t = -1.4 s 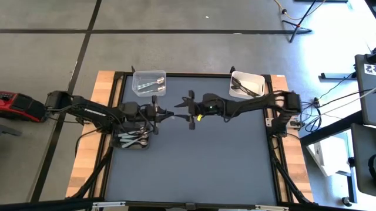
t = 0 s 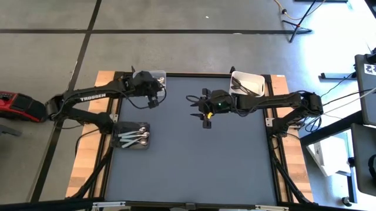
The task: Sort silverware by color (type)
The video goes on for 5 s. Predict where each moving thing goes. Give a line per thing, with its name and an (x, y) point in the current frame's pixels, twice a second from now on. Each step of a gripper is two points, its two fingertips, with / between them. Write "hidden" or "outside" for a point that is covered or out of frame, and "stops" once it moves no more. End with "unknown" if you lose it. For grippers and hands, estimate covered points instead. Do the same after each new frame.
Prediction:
robot's left gripper: (160, 90)/(160, 90) (151, 82)/(151, 82) (152, 80)/(152, 80) (150, 79)/(151, 82) (162, 89)/(163, 92) (162, 108)/(162, 112) (156, 108)/(157, 112) (155, 111)/(155, 115) (153, 111)/(153, 115) (152, 111)/(153, 115) (151, 114)/(152, 118)
robot's right gripper: (190, 114)/(191, 106) (192, 115)/(192, 107) (192, 115)/(192, 107) (191, 117)/(191, 110) (190, 113)/(191, 106) (193, 109)/(193, 107) (206, 101)/(207, 101) (225, 104)/(225, 104) (232, 109)/(232, 109) (232, 113)/(232, 113) (236, 112)/(236, 112)

